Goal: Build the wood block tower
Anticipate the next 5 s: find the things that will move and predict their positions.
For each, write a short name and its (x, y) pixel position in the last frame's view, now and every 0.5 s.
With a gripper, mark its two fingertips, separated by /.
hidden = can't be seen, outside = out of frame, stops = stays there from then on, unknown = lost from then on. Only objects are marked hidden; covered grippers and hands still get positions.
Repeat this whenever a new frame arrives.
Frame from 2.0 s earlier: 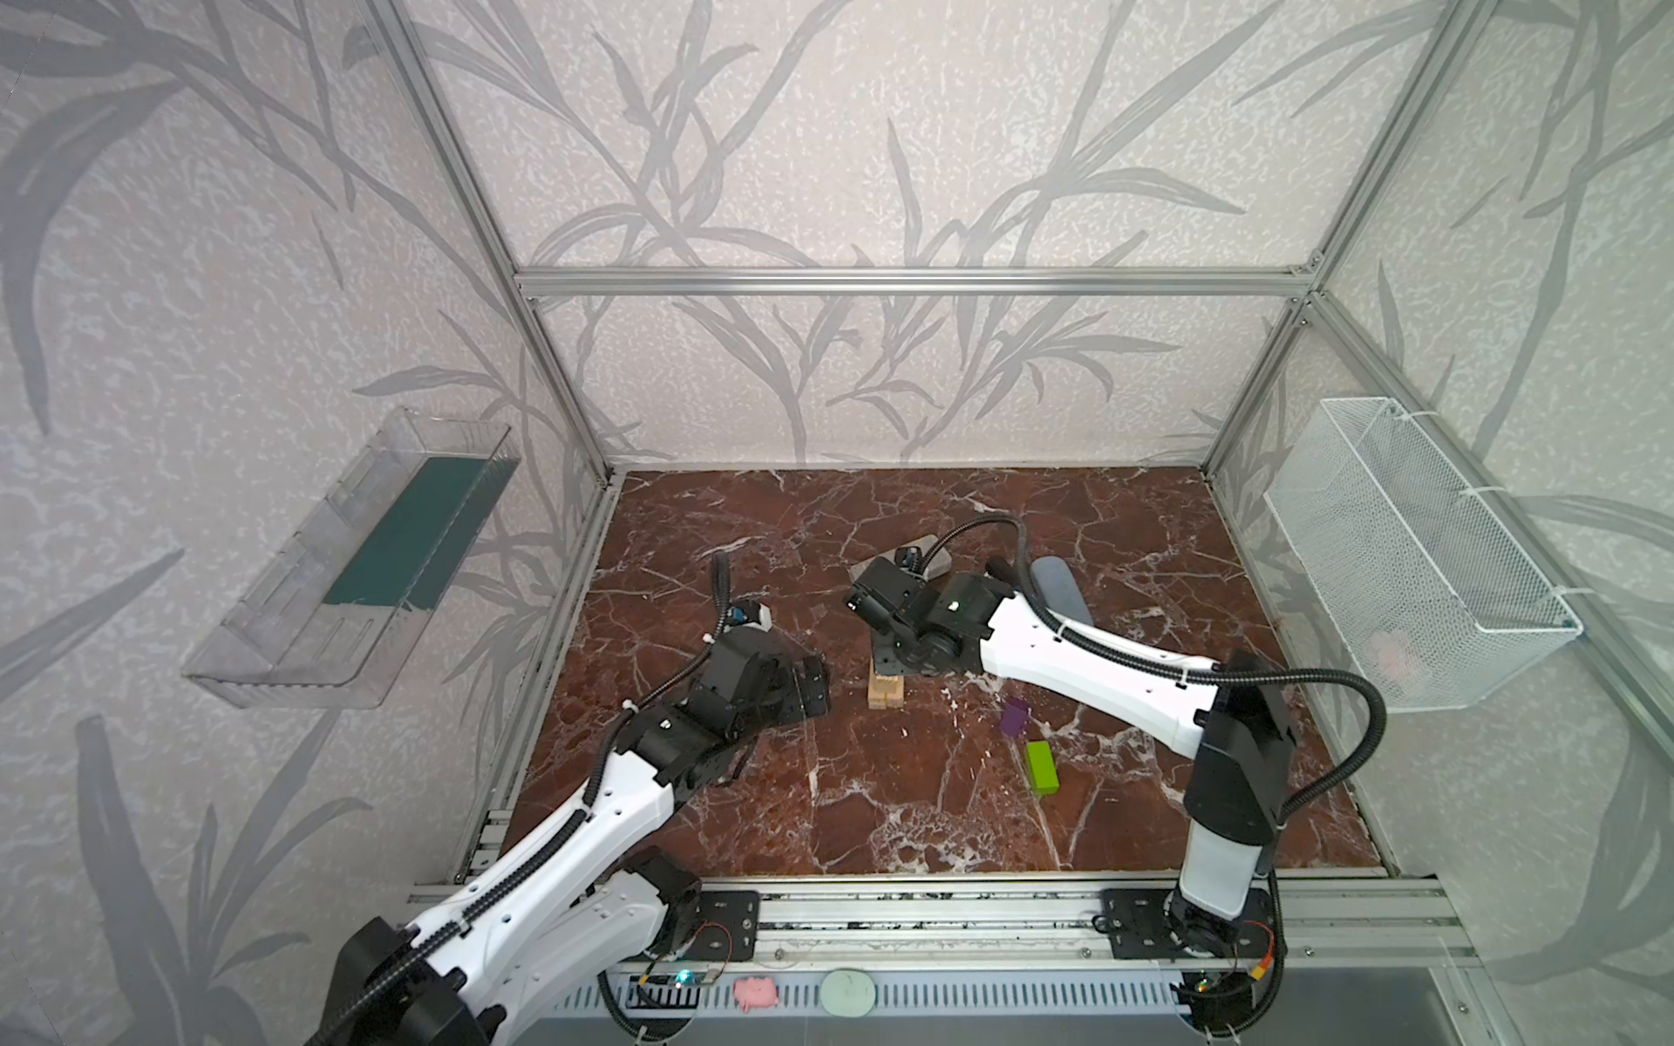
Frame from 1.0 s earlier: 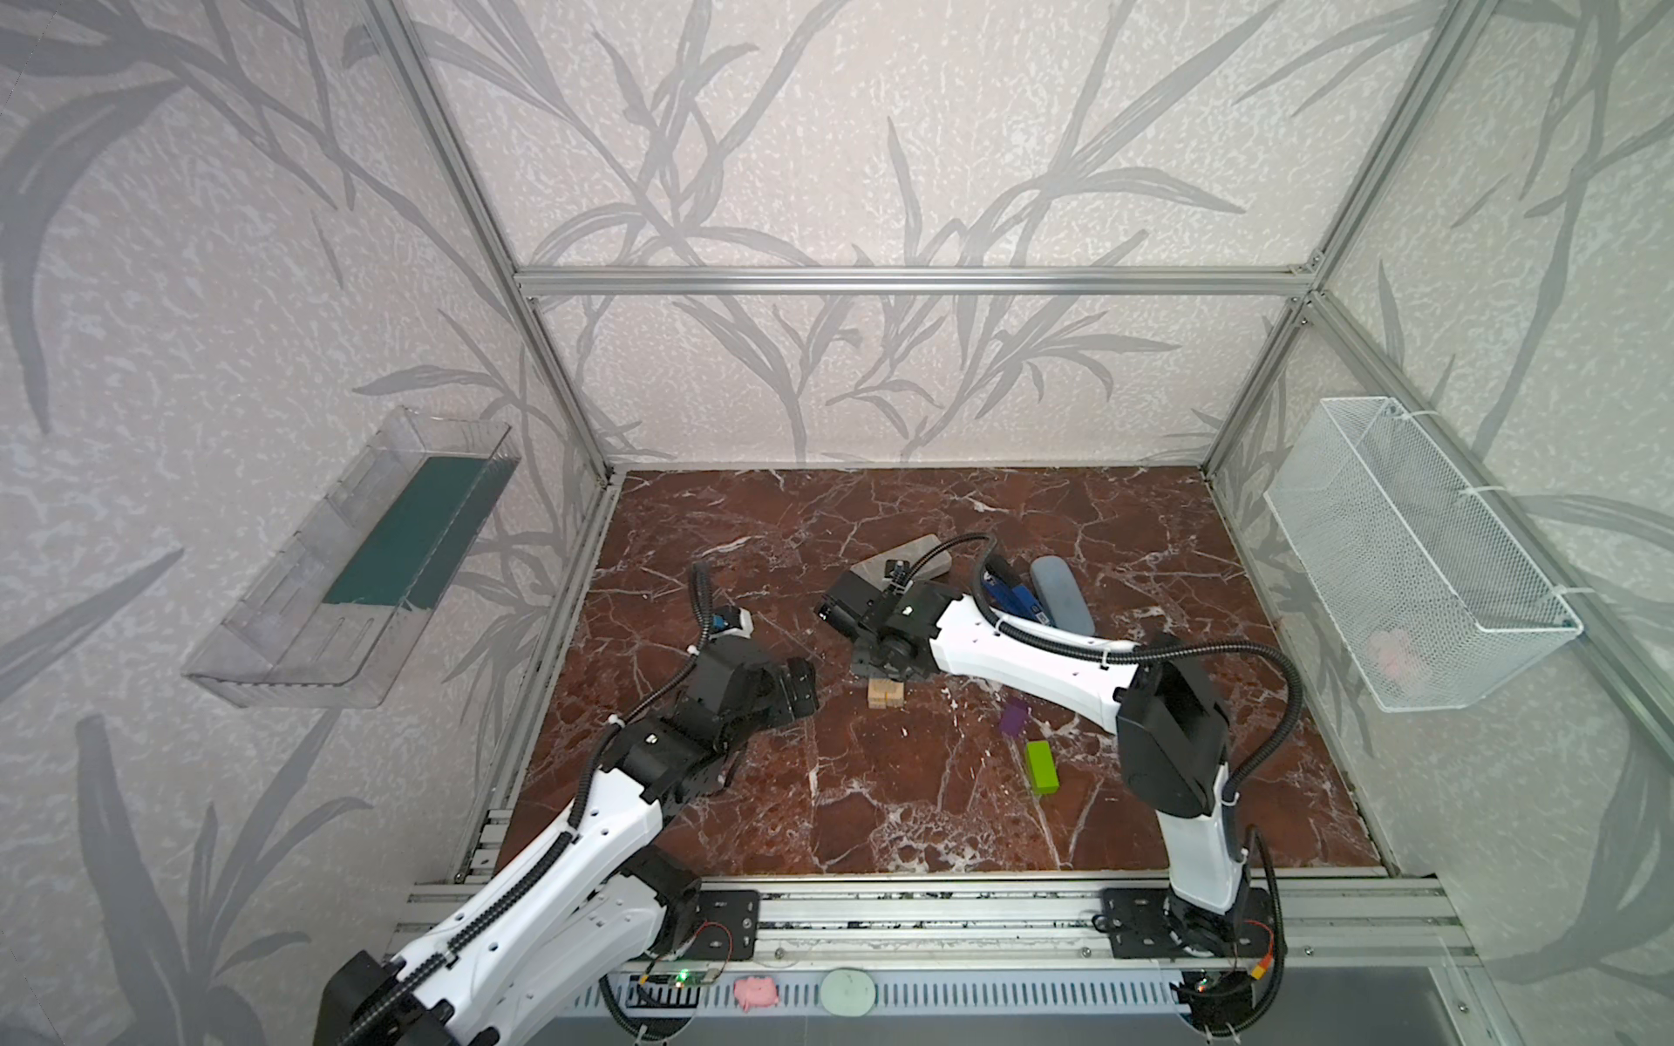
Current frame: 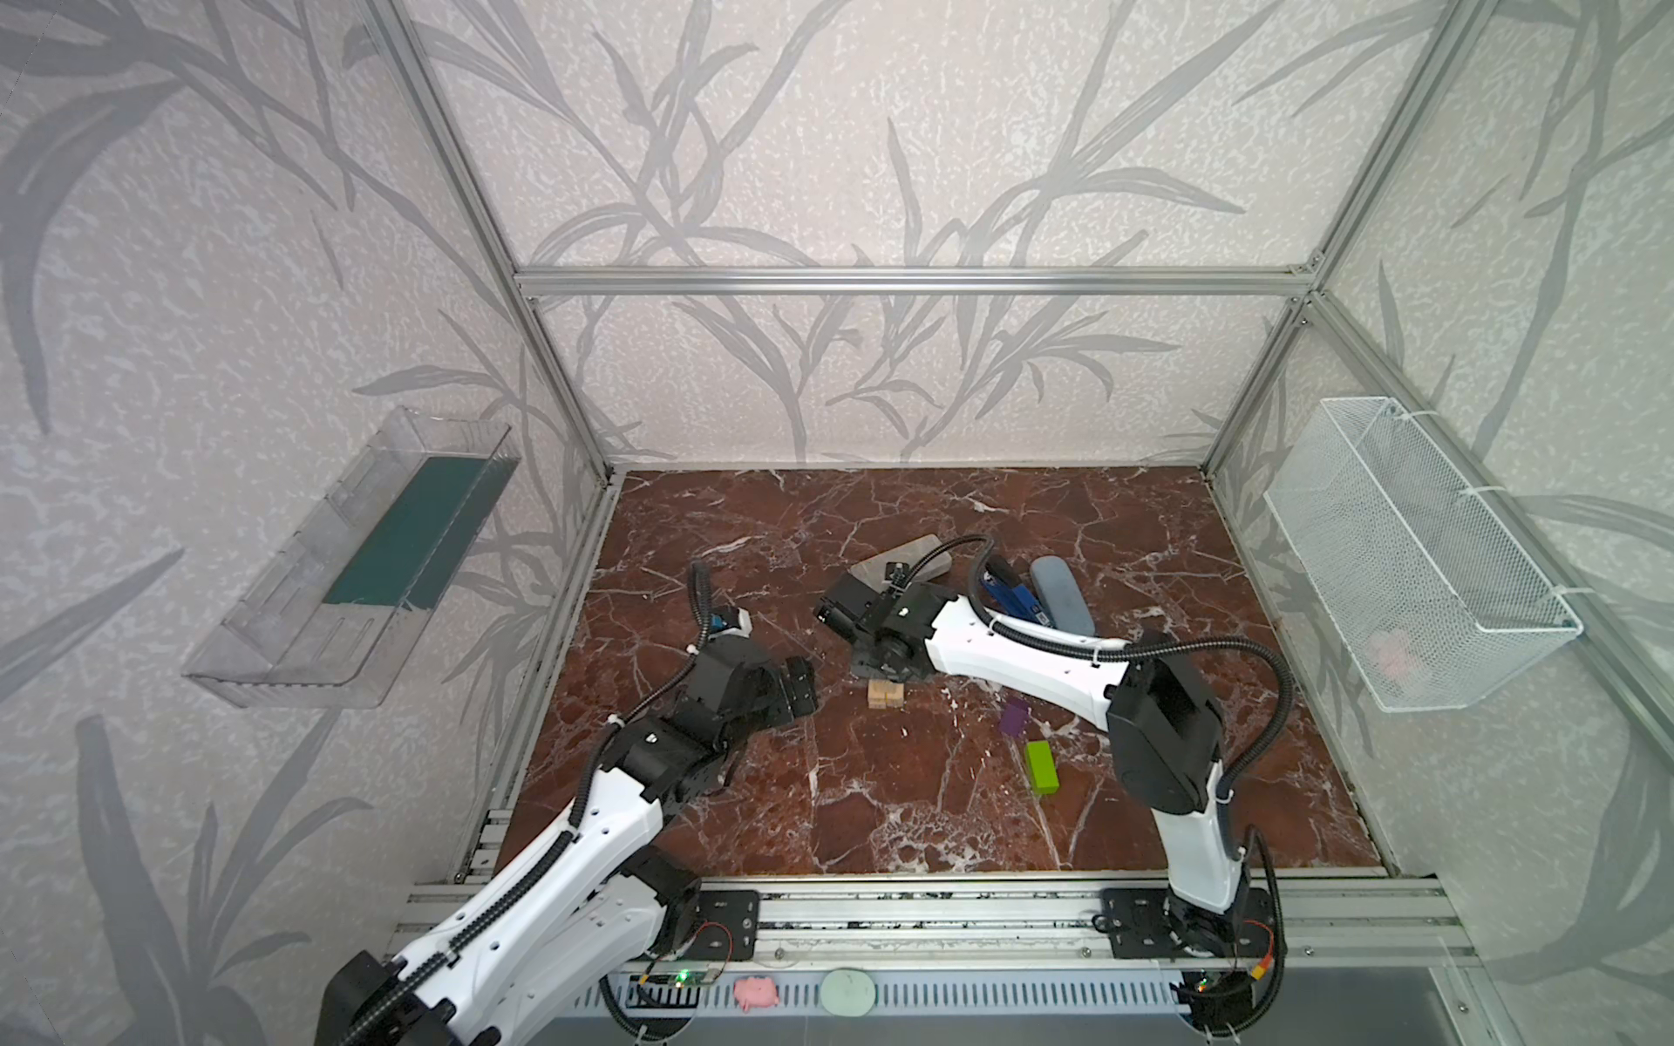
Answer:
robot's left gripper: (746, 686)/(810, 668) (747, 687)/(810, 669) (747, 687)/(810, 669) (747, 687)/(811, 669) (748, 688)/(811, 669) (748, 688)/(812, 669) (749, 689)/(813, 671) (765, 695)/(826, 680) (808, 710)/(871, 710) (832, 720)/(896, 724) (834, 715)/(899, 719)
robot's right gripper: (878, 654)/(899, 656) (870, 655)/(904, 657) (874, 653)/(905, 656) (871, 650)/(897, 652) (874, 653)/(902, 655) (876, 653)/(900, 655) (867, 649)/(908, 651) (901, 648)/(970, 642) (989, 726)/(1057, 719) (1012, 768)/(1067, 764) (1021, 773)/(1056, 769)

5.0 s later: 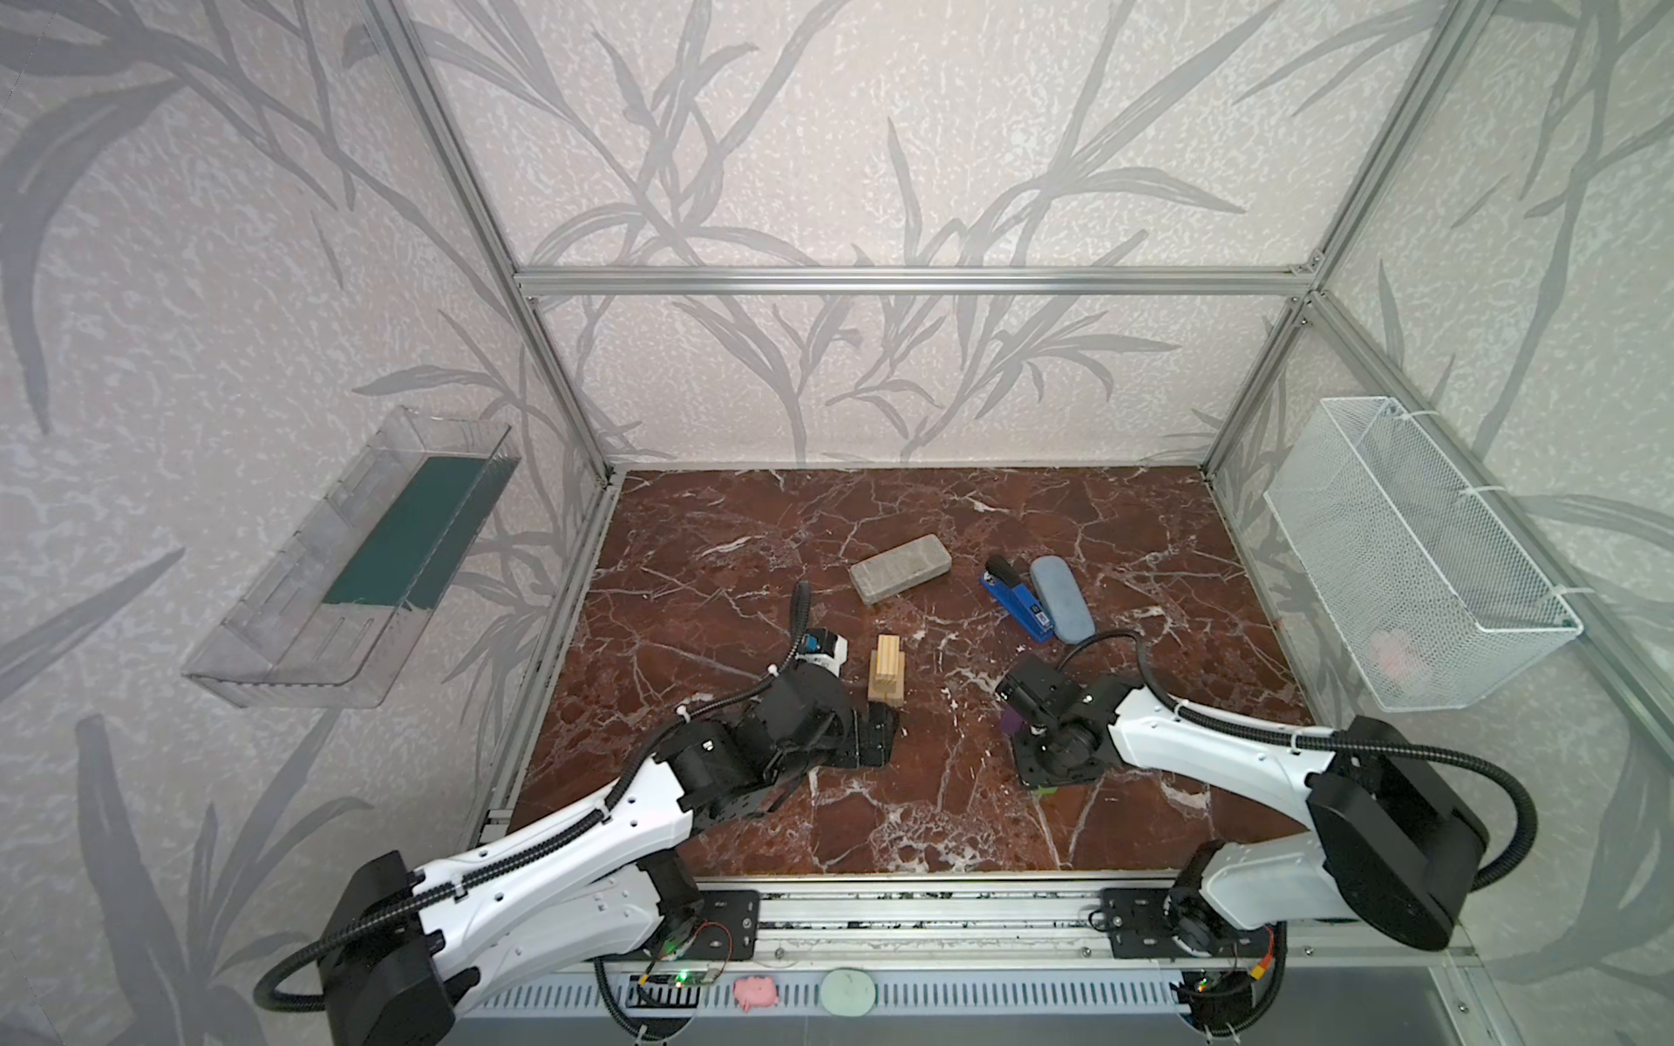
green rectangular block: (1041, 766) (1041, 766) hidden hidden hidden hidden hidden (887, 646) stops
robot's left gripper: (834, 715)/(898, 719) (837, 711)/(901, 714) (833, 702)/(899, 707) (808, 685)/(876, 690) (773, 679)/(839, 674) (759, 686)/(825, 678) stops
robot's right gripper: (1021, 773)/(1056, 769) (1026, 773)/(1049, 770) (1020, 752)/(1043, 749) (987, 689)/(1010, 687) (911, 652)/(934, 649) (887, 644)/(911, 643) (880, 642)/(904, 643) (878, 650)/(901, 650) stops

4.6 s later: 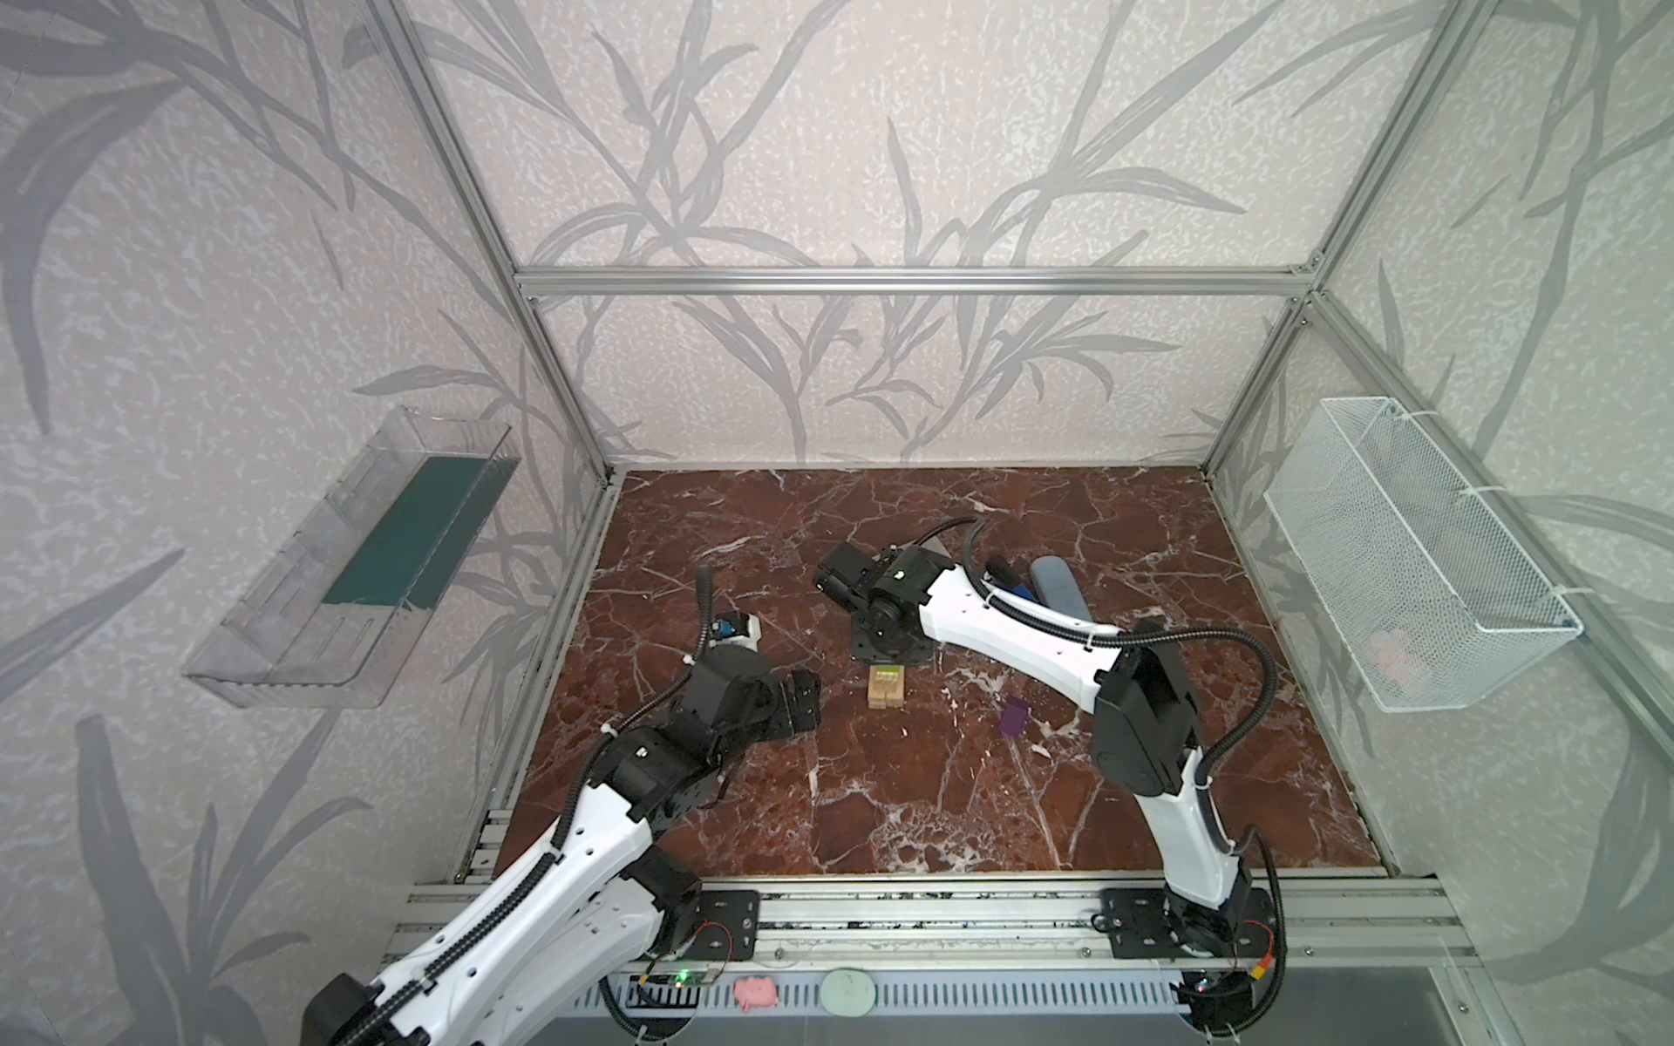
robot's left gripper: (752, 690)/(817, 680) (752, 690)/(817, 680) (752, 690)/(817, 680) (752, 690)/(817, 680) (755, 692)/(820, 682) (772, 699)/(835, 691) (818, 712)/(881, 717) (839, 715)/(904, 723) stops
robot's right gripper: (875, 649)/(898, 650) (868, 651)/(902, 653) (871, 652)/(899, 653) (870, 652)/(900, 654) (861, 644)/(915, 646) (918, 643)/(981, 641) (993, 687)/(1051, 694) (984, 709)/(1033, 715) (987, 711)/(1026, 717) stops

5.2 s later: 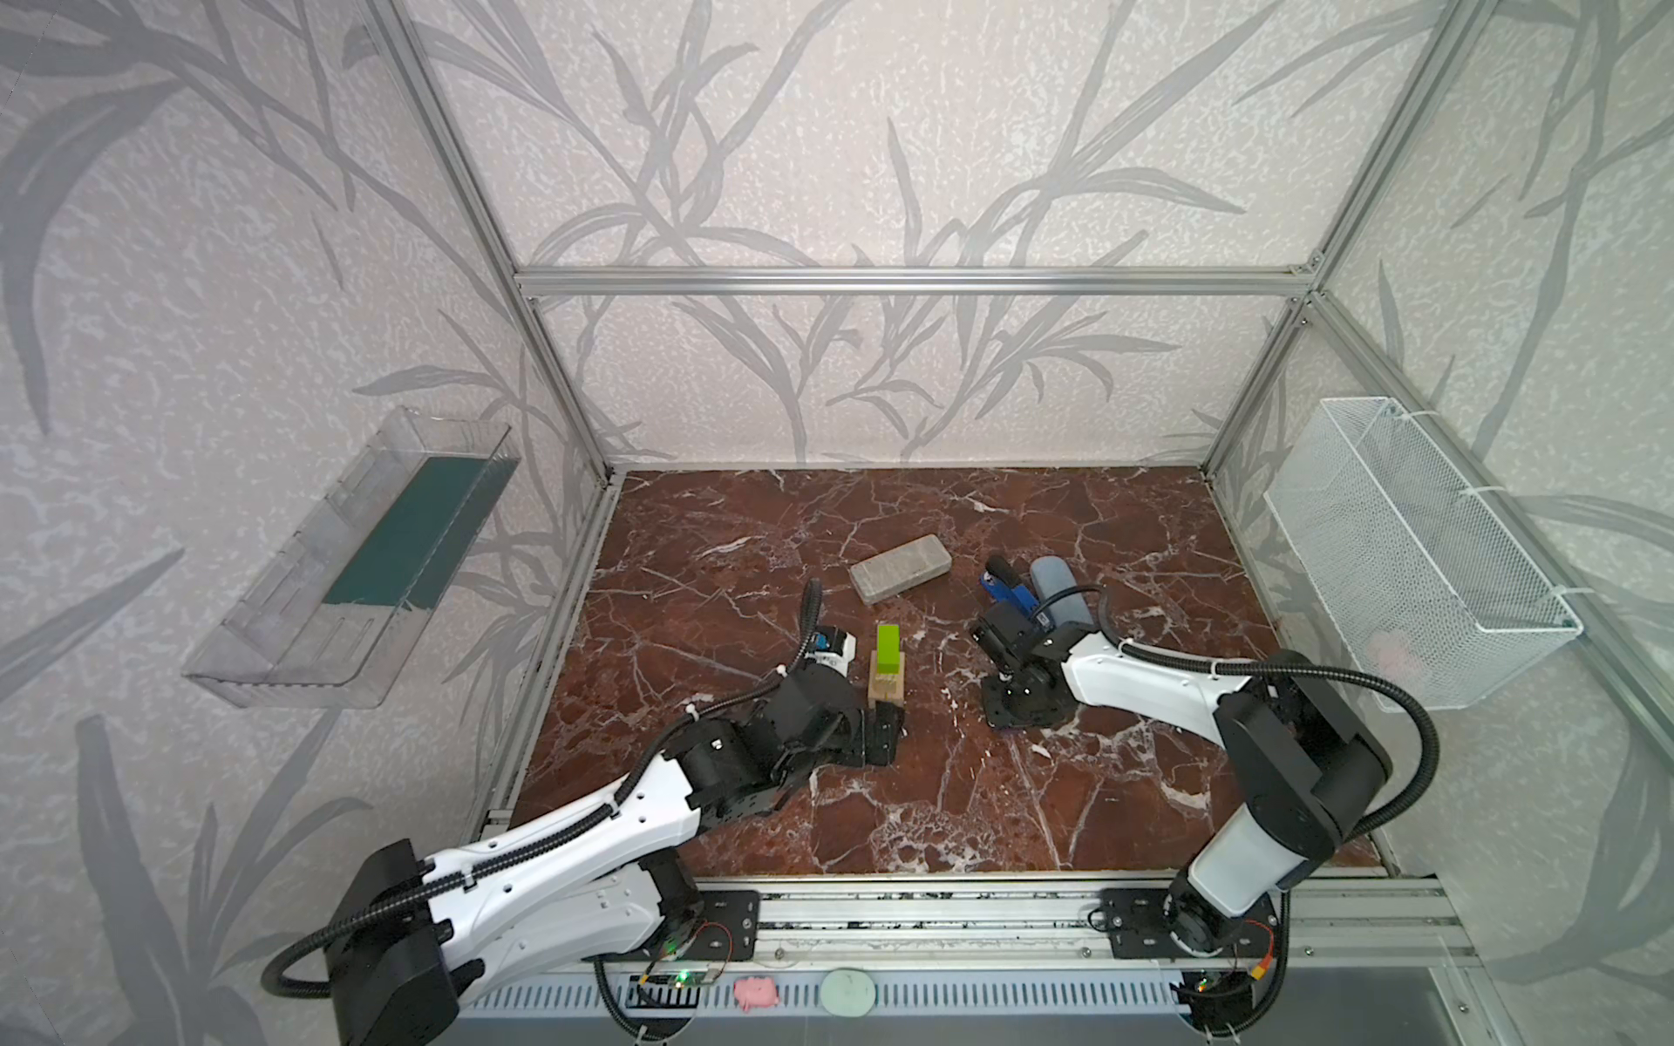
robot's left gripper: (837, 708)/(903, 716) (836, 707)/(902, 716) (817, 692)/(886, 703) (786, 676)/(853, 678) (766, 681)/(833, 678) stops
robot's right gripper: (994, 717)/(1019, 715) (989, 713)/(1010, 710) (966, 671)/(988, 670) (915, 630)/(938, 630) (877, 629)/(901, 629) stops

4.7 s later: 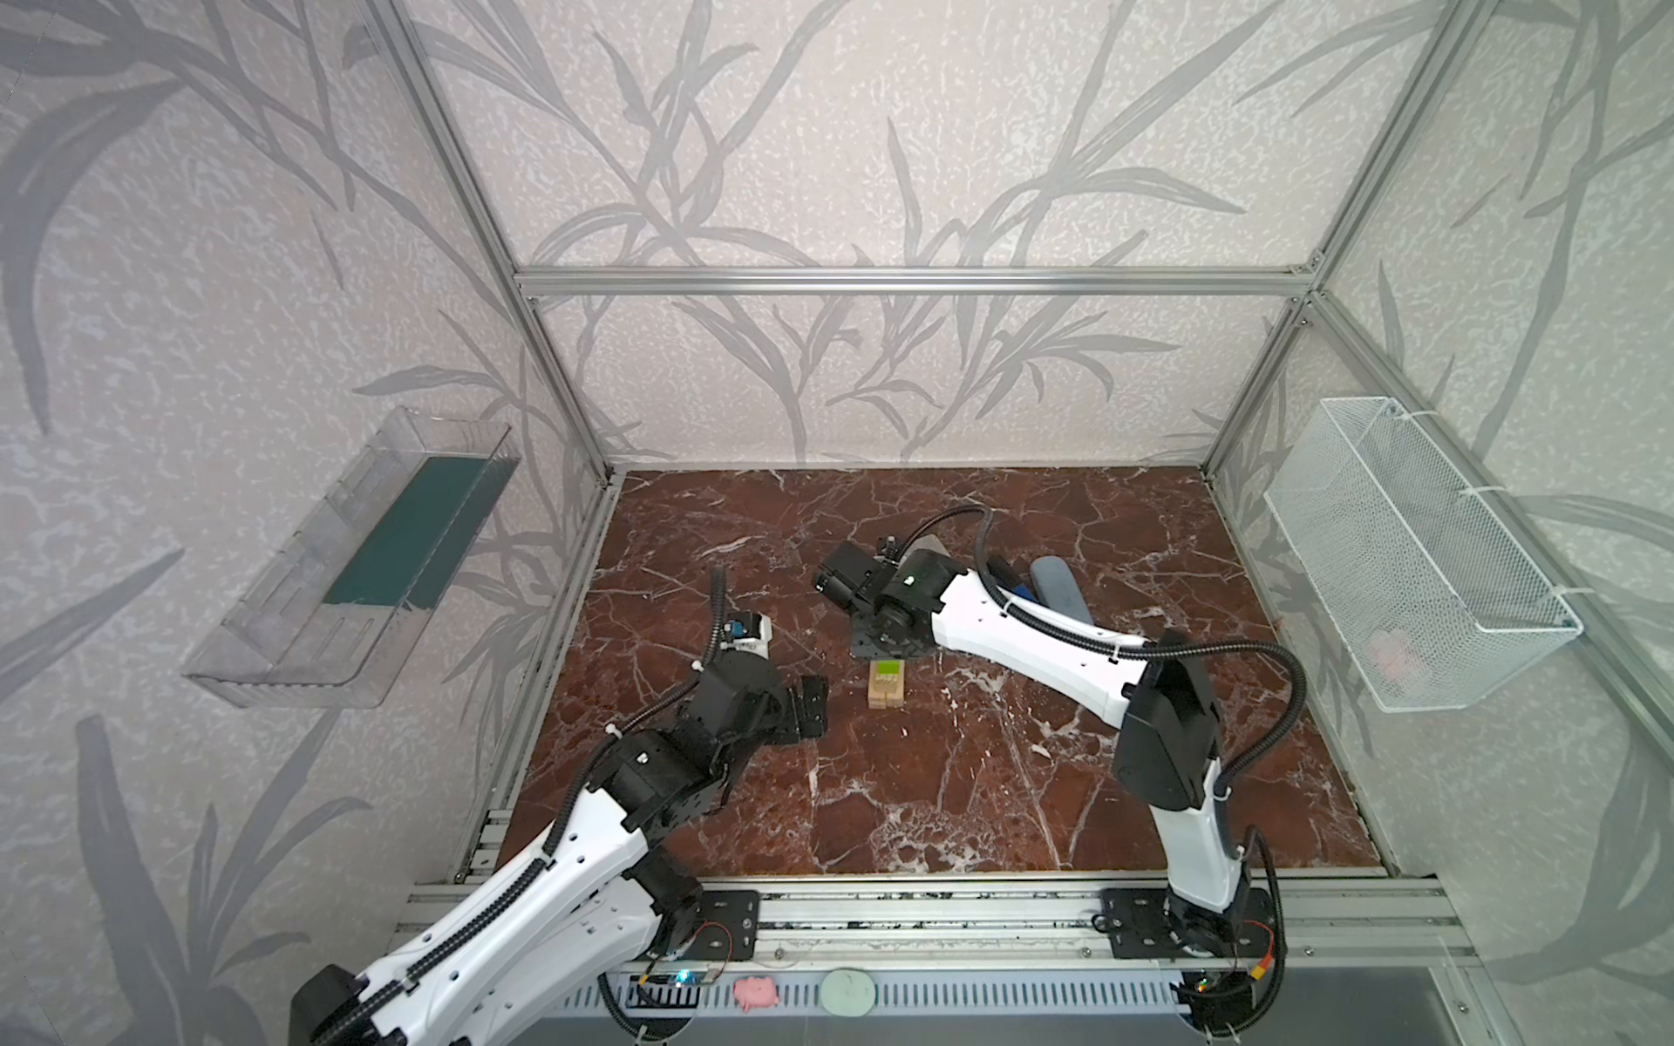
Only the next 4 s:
robot's left gripper: (758, 686)/(825, 682) (758, 686)/(825, 682) (757, 686)/(825, 682) (744, 674)/(813, 668) (615, 642)/(679, 611) (644, 631)/(708, 616) (650, 616)/(713, 602) stops
robot's right gripper: (874, 638)/(897, 638) (871, 638)/(900, 637) (863, 635)/(910, 634) (928, 601)/(1004, 596) (1124, 645)/(1197, 658) (1084, 618)/(1147, 617) (1066, 614)/(1127, 604) stops

